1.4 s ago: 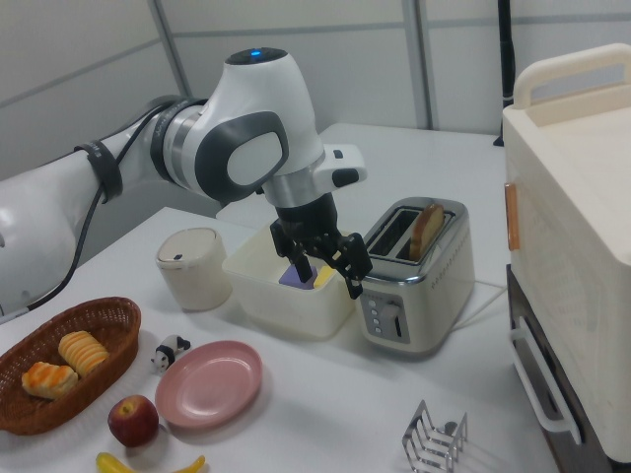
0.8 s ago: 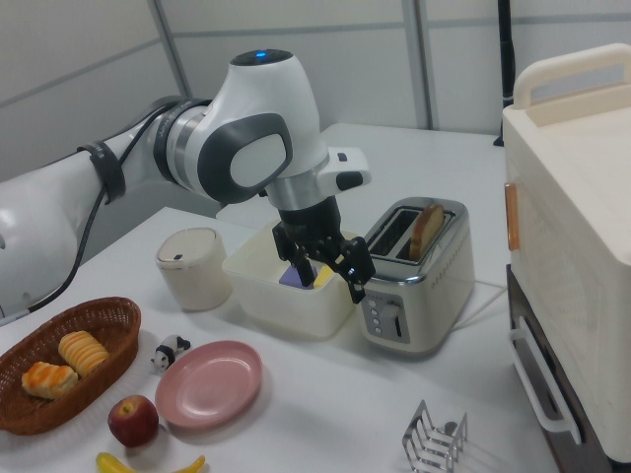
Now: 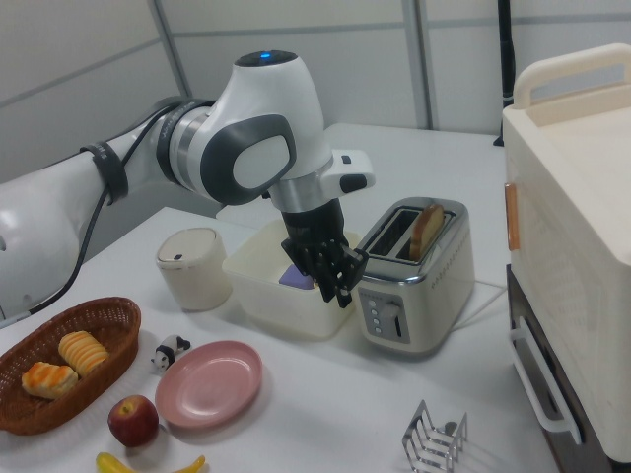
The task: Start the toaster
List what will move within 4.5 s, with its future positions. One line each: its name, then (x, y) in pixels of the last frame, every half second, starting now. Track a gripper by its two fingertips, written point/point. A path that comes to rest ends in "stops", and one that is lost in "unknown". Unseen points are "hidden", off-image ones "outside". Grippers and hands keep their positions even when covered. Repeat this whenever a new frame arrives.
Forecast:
gripper: (350, 305)/(331, 298) (342, 307)/(341, 306) (371, 306)/(370, 306) (391, 310)/(390, 310) (392, 330)/(392, 330) (398, 365)/(398, 365) (408, 347)/(408, 347) (387, 310)/(386, 310) (356, 310)/(347, 306) (367, 306)/(328, 293)

